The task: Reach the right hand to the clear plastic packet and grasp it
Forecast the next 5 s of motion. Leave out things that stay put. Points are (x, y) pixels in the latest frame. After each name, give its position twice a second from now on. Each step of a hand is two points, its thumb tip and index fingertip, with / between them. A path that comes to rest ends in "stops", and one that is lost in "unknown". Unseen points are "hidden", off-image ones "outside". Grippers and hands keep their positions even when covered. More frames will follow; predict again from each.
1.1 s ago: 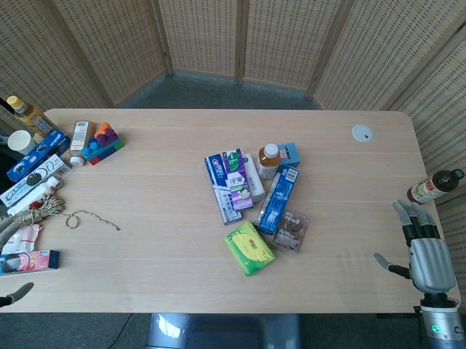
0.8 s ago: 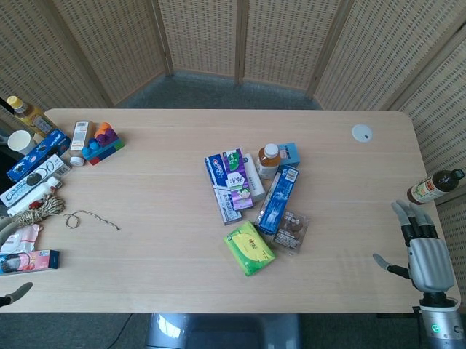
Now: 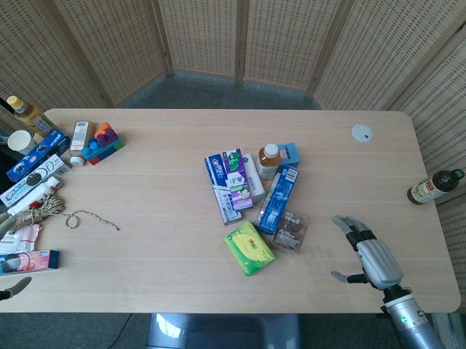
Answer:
clear plastic snack packet: (291, 232) (291, 232) (291, 232) (291, 232) (290, 231) (290, 231) (288, 232) (289, 230) (291, 226) (299, 216) (309, 201)
right robot hand: (332, 273)/(333, 218) (304, 274)/(297, 222) (294, 262)/(291, 212) (293, 253)/(295, 204) (293, 249)/(297, 208) (293, 255)/(297, 209) (287, 258)/(285, 210) (285, 251)/(291, 207) (286, 244)/(291, 213) (294, 235)/(301, 203) (302, 223)/(312, 188)

